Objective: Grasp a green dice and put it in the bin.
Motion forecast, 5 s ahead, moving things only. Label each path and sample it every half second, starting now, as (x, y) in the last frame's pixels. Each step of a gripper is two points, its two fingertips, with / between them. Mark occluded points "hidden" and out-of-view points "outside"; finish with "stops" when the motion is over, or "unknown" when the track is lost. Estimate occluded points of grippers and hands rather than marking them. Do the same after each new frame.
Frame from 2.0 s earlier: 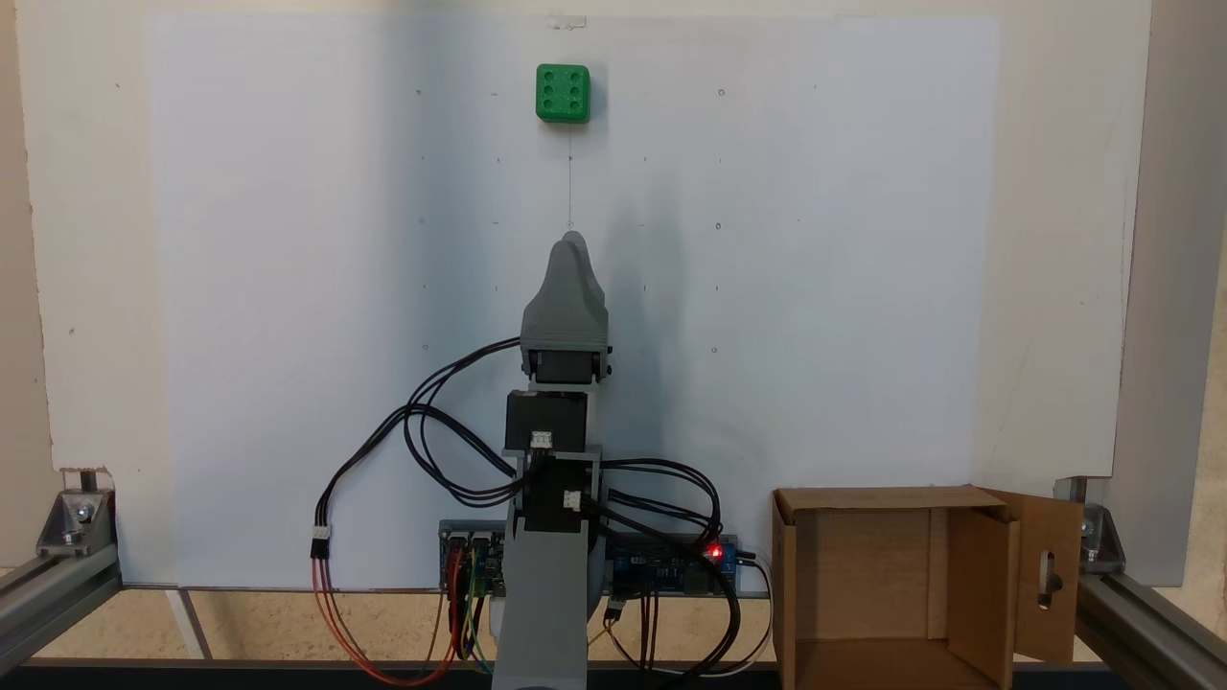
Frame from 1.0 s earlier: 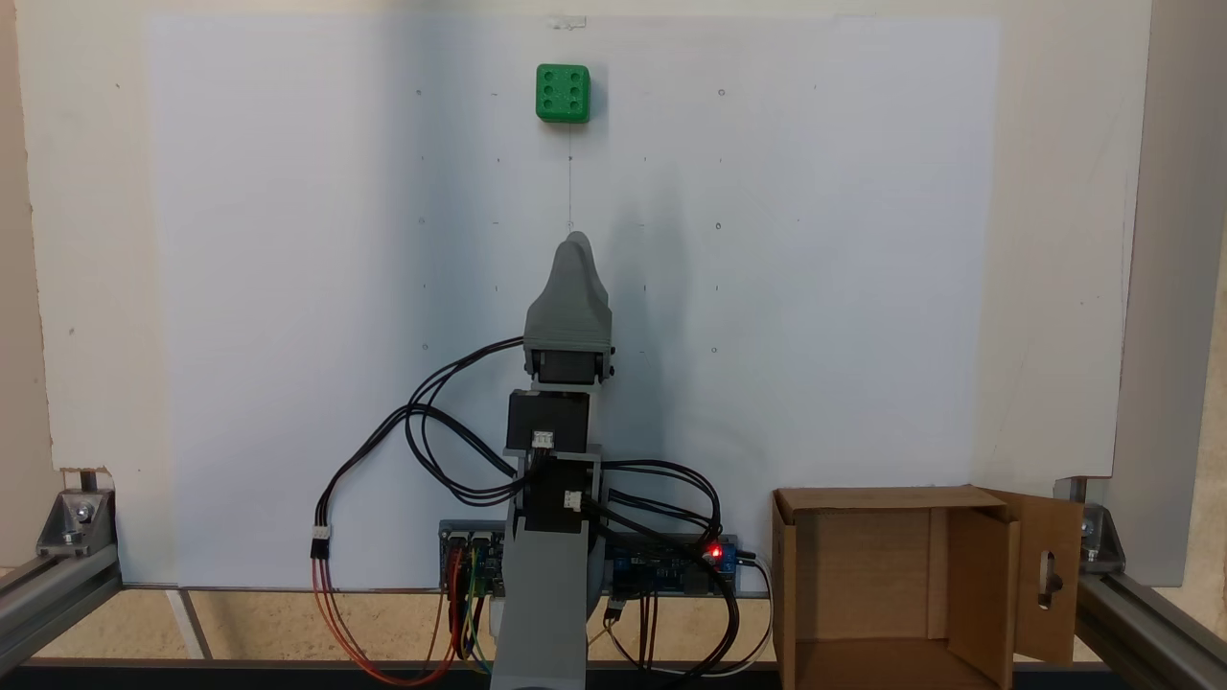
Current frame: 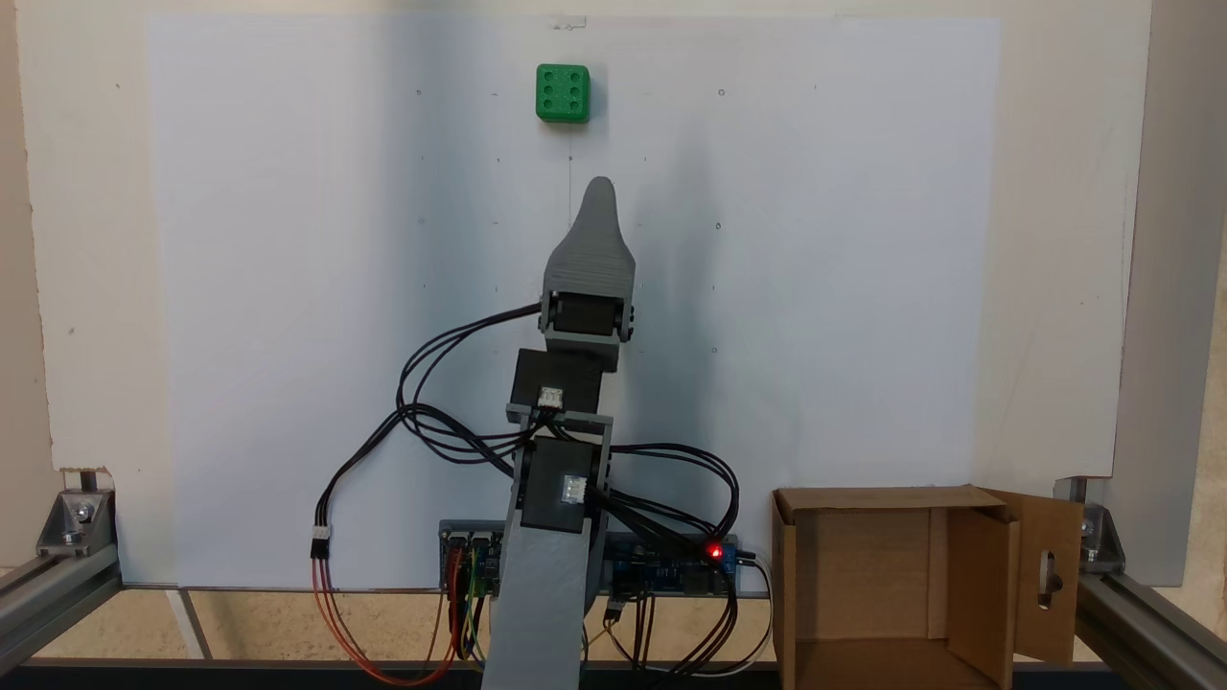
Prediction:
gripper: (584, 174)/(590, 193) (563, 97)/(569, 169) (575, 29)/(570, 124) outside/(567, 55) outside/(540, 51) outside/(544, 53) outside/(547, 51) outside/(550, 53) outside/(552, 51) (560, 10)/(557, 52) (576, 17)/(571, 60)

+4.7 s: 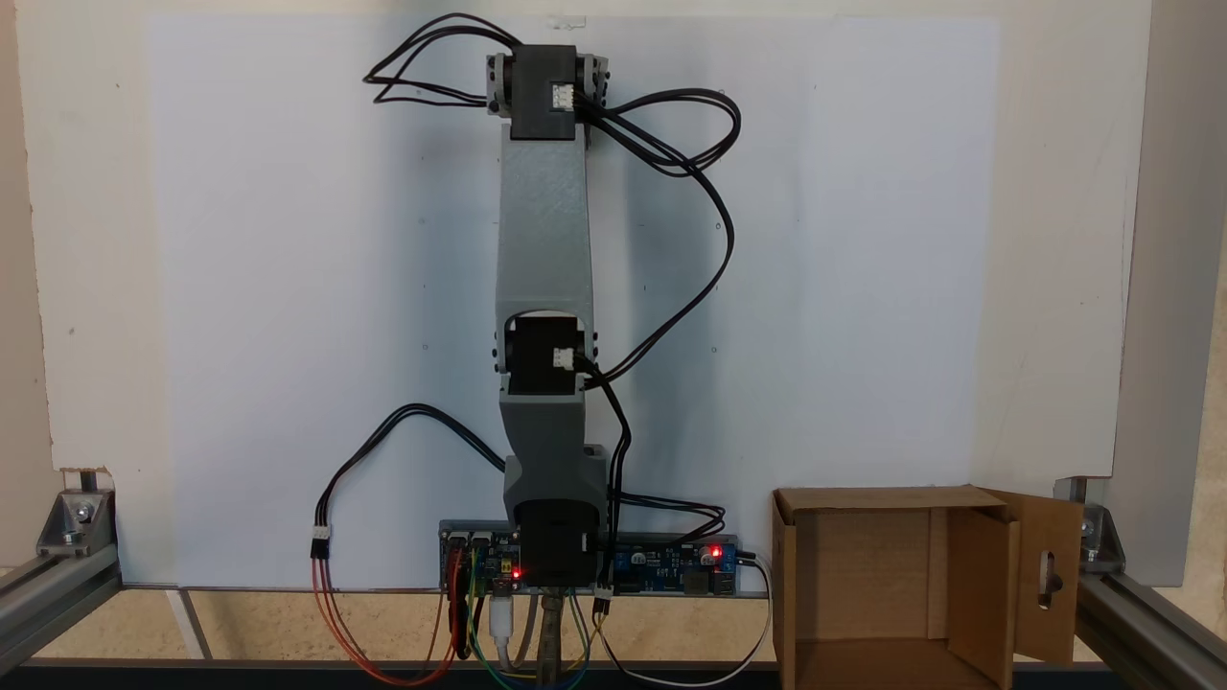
green dice: hidden hidden hidden (892, 507) (905, 533) (919, 559) (924, 569) stops
gripper: (563, 7)/(561, 48) (574, 7)/(569, 55) (818, 161)/(787, 194) (1033, 544)/(983, 546) (981, 595)/(939, 597) (1026, 619)/(942, 617) (1094, 438)/(996, 449) (741, 71)/(706, 146) (596, 126)/(592, 179) (590, 170)/(591, 191) (583, 239)/(586, 231)

